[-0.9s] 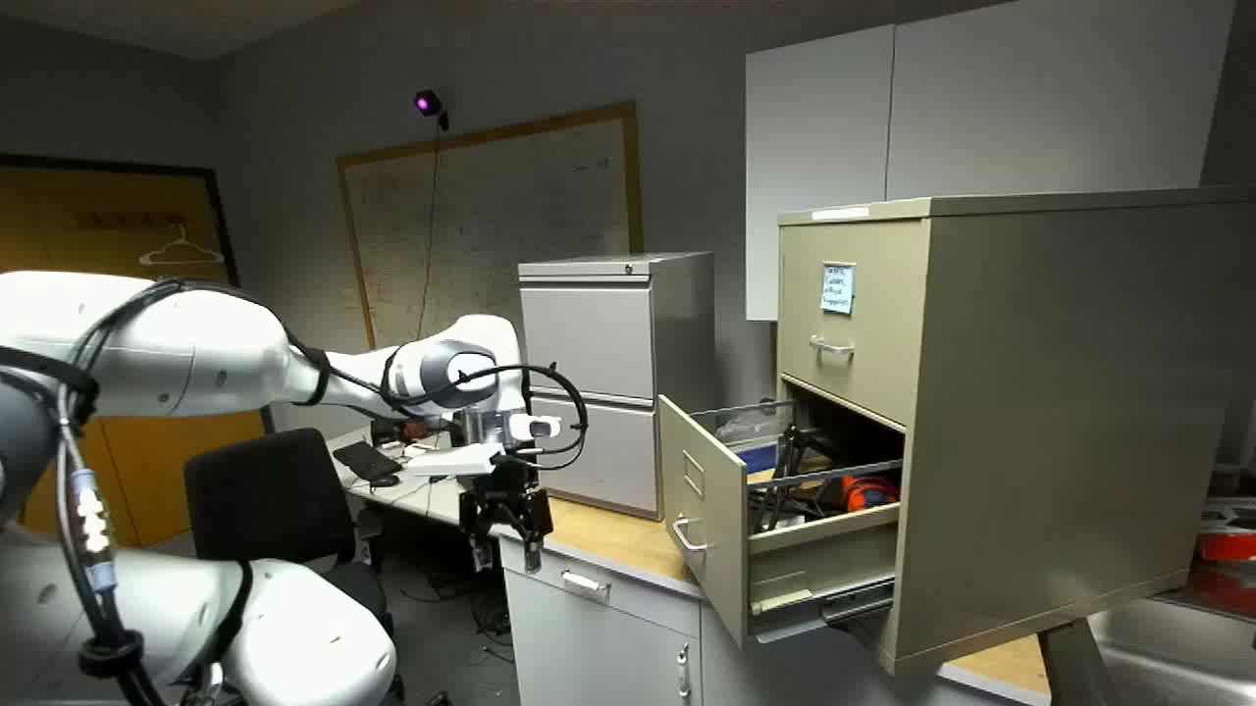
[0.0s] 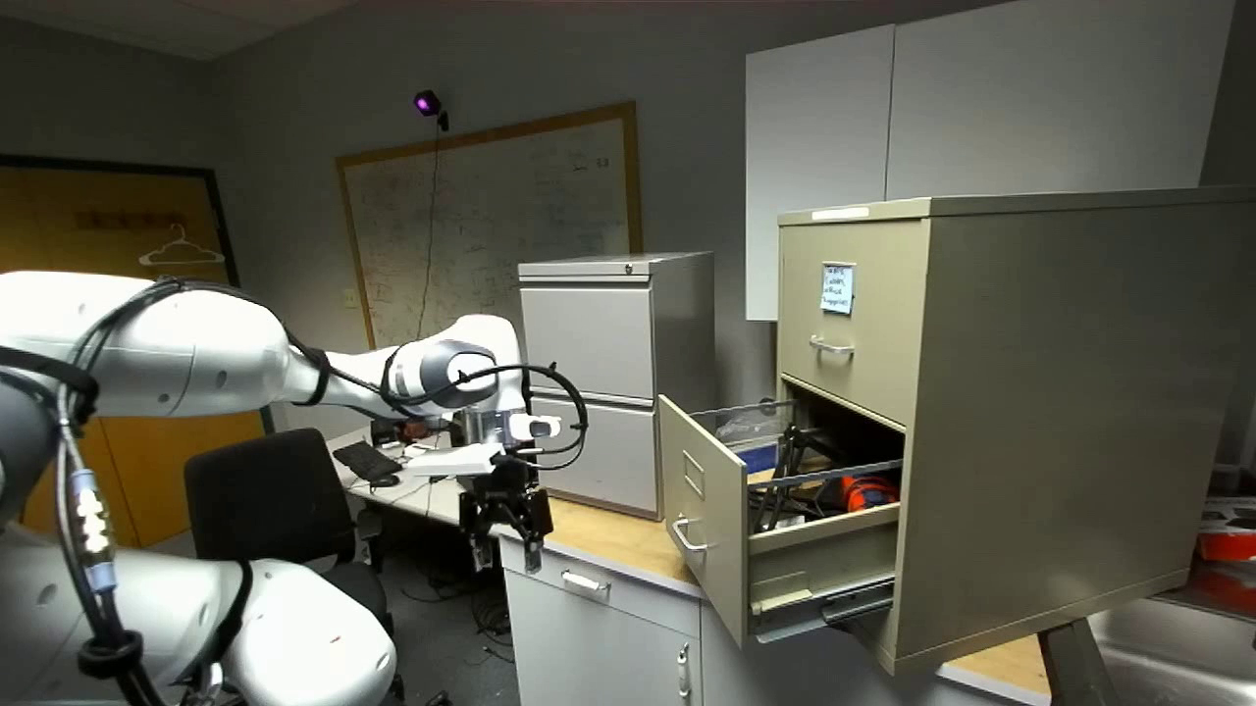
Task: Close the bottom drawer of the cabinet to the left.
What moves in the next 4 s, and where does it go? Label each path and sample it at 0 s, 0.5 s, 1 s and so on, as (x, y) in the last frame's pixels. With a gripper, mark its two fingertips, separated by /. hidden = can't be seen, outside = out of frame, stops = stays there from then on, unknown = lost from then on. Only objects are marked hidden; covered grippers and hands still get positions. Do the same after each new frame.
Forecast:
beige metal file drawer: (783, 514) (783, 514) (783, 514) (783, 514) (783, 514) (796, 512) (838, 505) (874, 497) (891, 494)
gripper: (534, 569)/(487, 565) (547, 561)/(504, 559) (581, 522)/(548, 538) (619, 485)/(609, 499) (631, 471)/(631, 472) (682, 474)/(682, 474) (741, 452)/(741, 452) (793, 428)/(793, 429) (851, 424)/(851, 425)

